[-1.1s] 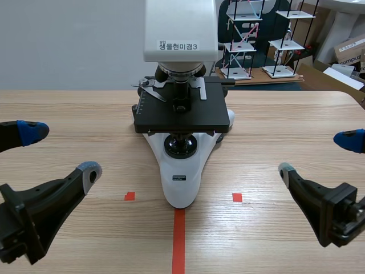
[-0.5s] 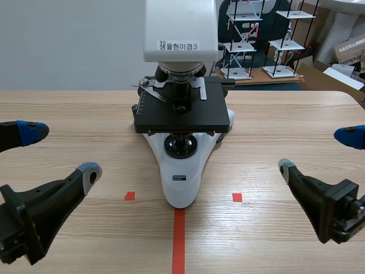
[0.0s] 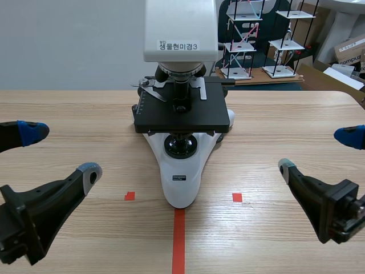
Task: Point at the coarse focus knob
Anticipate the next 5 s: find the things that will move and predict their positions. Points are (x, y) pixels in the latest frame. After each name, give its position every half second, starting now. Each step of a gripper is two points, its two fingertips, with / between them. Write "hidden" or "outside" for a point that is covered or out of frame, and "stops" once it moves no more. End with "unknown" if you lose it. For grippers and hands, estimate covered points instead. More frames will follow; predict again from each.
robot's right gripper: (289, 167)/(341, 137) (299, 157)/(334, 137) (329, 124)/(329, 124) (336, 37)/(336, 37) (296, 53)/(297, 53) (288, 38)/(288, 38) (261, 30)/(262, 30) (247, 47)/(247, 47) (245, 45)/(245, 45) stops

